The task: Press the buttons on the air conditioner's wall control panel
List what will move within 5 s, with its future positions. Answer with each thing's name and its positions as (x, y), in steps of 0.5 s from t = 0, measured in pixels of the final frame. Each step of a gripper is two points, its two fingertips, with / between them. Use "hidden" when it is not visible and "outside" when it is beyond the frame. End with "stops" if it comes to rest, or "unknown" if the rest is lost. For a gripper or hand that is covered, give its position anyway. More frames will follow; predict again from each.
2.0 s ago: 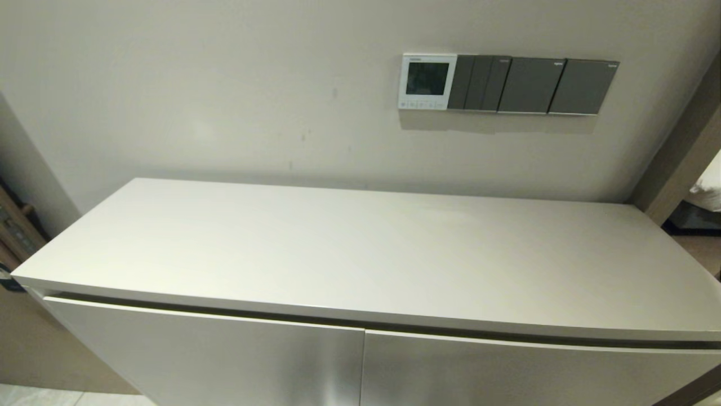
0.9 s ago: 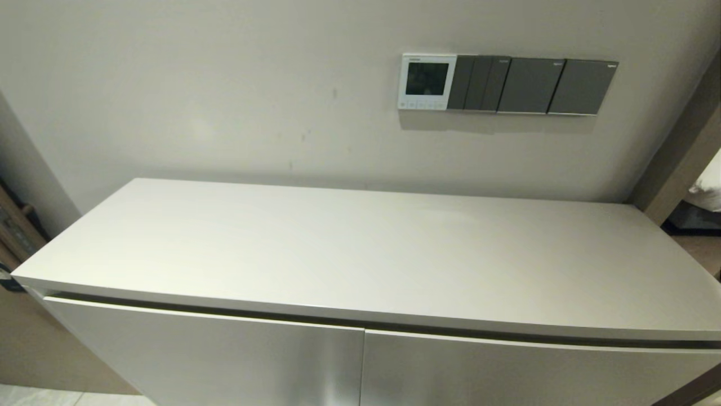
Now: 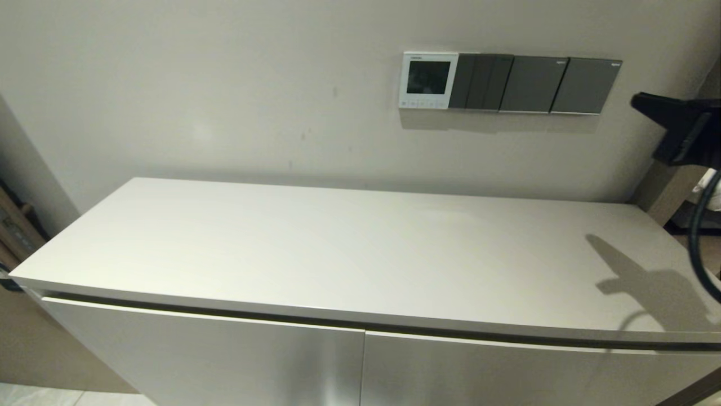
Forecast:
robot's right gripper: (616, 99)/(618, 99) (524, 90)/(526, 89) (491, 105)/(494, 104) (480, 100)/(482, 99) (466, 104)/(468, 104) (454, 104)/(456, 104) (443, 102)/(445, 102) (436, 106)/(438, 106) (437, 100)/(439, 99) stops

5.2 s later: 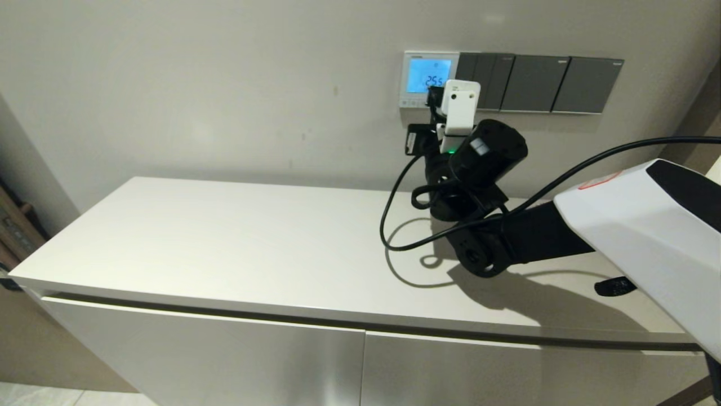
robot's right gripper: (429, 104)/(431, 104) (424, 97)/(426, 97) (416, 95)/(418, 95) (419, 98)/(421, 98) (418, 99)/(420, 99) (420, 101)/(422, 101) (415, 99)/(417, 98) (405, 97)/(407, 97) (399, 98)/(401, 98) stops

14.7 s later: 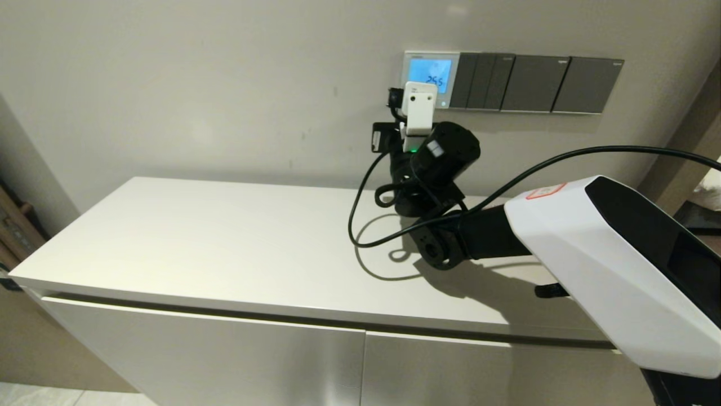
robot's right gripper: (394, 102)/(396, 102) (395, 100)/(396, 100) (394, 100)/(396, 100) (395, 101)/(397, 101) (395, 101)/(397, 101) (392, 102)/(394, 102) (393, 101)/(395, 101) (402, 99)/(404, 99) (461, 96)/(463, 96) (634, 136)/(637, 136) outside

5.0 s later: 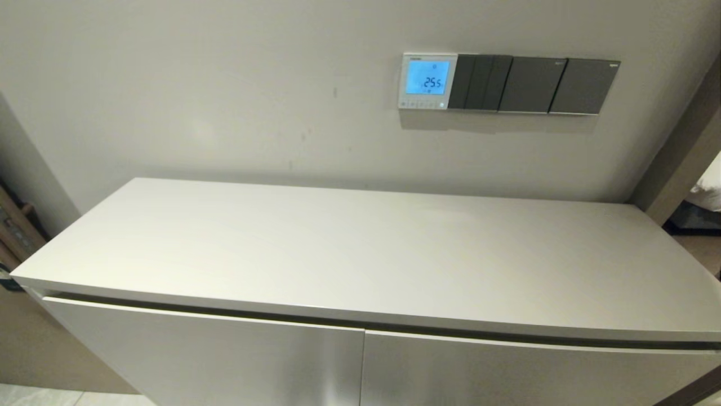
robot's right gripper: outside outside outside outside/(716, 405) outside outside outside stops

